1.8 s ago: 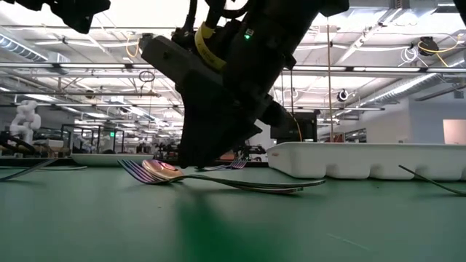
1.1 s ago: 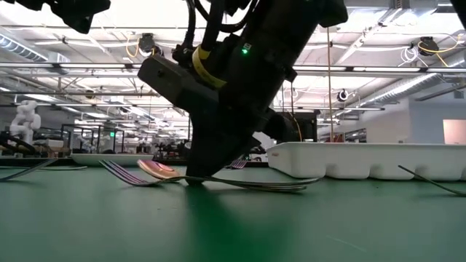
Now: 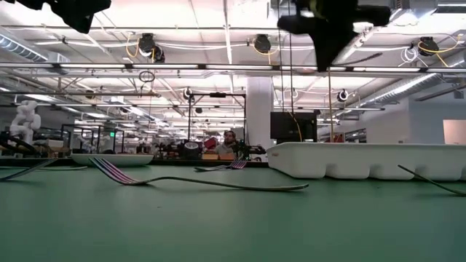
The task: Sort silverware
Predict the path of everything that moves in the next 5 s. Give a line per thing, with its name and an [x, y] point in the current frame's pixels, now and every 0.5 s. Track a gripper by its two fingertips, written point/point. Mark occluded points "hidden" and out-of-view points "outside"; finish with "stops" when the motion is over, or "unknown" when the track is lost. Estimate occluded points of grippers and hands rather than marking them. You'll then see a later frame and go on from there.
iridescent spoon: [338, 65] [343, 92] [349, 120] [354, 148] hidden hidden hidden hidden hidden hidden hidden
robot's right gripper: [320, 70]/[320, 70] [341, 111]/[341, 111] [346, 144]/[346, 144] [344, 150]/[344, 150] [342, 150]/[346, 150] [334, 144]/[337, 145] [289, 84]/[291, 86] [336, 35]/[338, 40] [445, 48]/[441, 56] outside outside

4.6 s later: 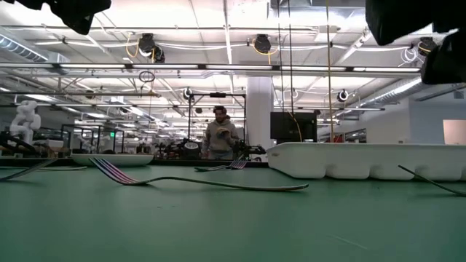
iridescent fork: [451, 190] [451, 190] [451, 191] [444, 180] [407, 123] [370, 93] [317, 122] hidden hidden hidden hidden
robot's right gripper: outside outside outside outside outside [338, 92]/[338, 92] [316, 119]/[316, 119] [314, 150]/[314, 150] [322, 157]/[322, 157] [318, 156]/[319, 156] [312, 155]/[324, 156]

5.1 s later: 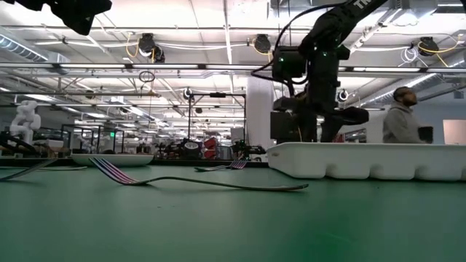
iridescent fork: [195, 180] [195, 180] [195, 180] [195, 180] [191, 167] [205, 106] [299, 86] hidden hidden hidden hidden
robot's right gripper: [308, 152]/[321, 154] [253, 97]/[264, 103] [203, 89]/[213, 100] [161, 156]/[174, 159] [171, 192]/[178, 190] [178, 99]/[179, 99] [306, 100]/[306, 100] [317, 152]/[317, 152] stops

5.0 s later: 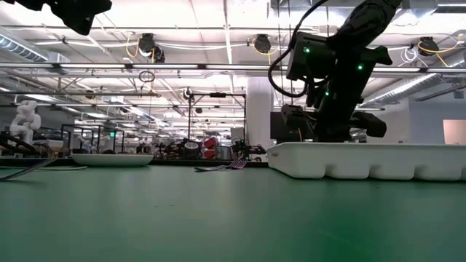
robot's left gripper: [110, 3]/outside [110, 3]/outside [110, 3]/outside [110, 4]/outside outside outside [148, 36]/[141, 30] [148, 47]/[142, 41] [148, 46]/[142, 41] [149, 44]/[142, 38] [151, 38]/[145, 32]
robot's right gripper: [316, 155]/[316, 155] [313, 154]/[319, 155] [294, 142]/[304, 143] [248, 84]/[253, 83] [226, 100]/[227, 99] [213, 140]/[211, 138] [227, 144]/[222, 143] [231, 155]/[227, 154] [234, 160]/[229, 159] [233, 162]/[226, 160] [228, 161]/[221, 158]

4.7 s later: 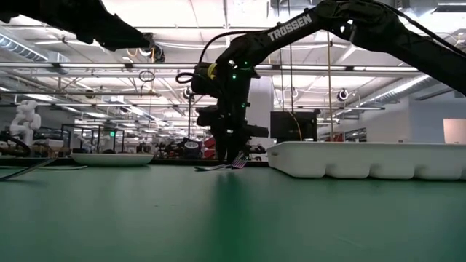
iridescent fork: [226, 167] [226, 167] [226, 167] [226, 167] [224, 167] [224, 167] [224, 167] [224, 167] [225, 167] [227, 162] [238, 121]
robot's left gripper: [149, 43]/[142, 37] [153, 40]/[146, 34] [152, 43]/[146, 37] [151, 41]/[142, 33] [151, 39]/[143, 30] [151, 37]/[143, 28] [147, 30]/[135, 19] [145, 28]/[133, 17] [142, 22]/[127, 9] stops
robot's right gripper: [229, 162]/[222, 159] [226, 147]/[220, 144] [210, 136]/[217, 136] [210, 153]/[220, 155] [210, 166]/[219, 169] [210, 169]/[220, 172] [217, 152]/[226, 154] [219, 161]/[229, 163] [224, 177]/[233, 178] [230, 173]/[231, 173] [231, 120]/[232, 120]

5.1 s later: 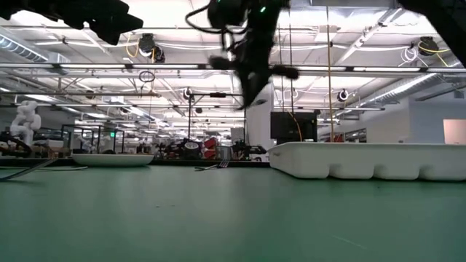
iridescent fork: [249, 105] [304, 108] hidden hidden hidden hidden hidden hidden hidden hidden hidden
robot's left gripper: [142, 23]/[127, 10] [141, 23]/[127, 9] [142, 18]/[128, 6] [144, 9]/outside [144, 9]/outside [144, 9]/outside [140, 7]/outside [76, 111]/[75, 104] [41, 146]/[41, 149] [13, 166]/[7, 171] [9, 170]/[5, 171]
robot's right gripper: [245, 108]/[245, 108] [308, 105]/[308, 105] [317, 144]/[318, 144] [317, 155]/[317, 155] [323, 159]/[326, 159] [318, 158]/[326, 159] [282, 113]/[289, 114] [266, 90]/[272, 91] [252, 90]/[258, 93] [251, 88]/[257, 90] [252, 82]/[258, 85]

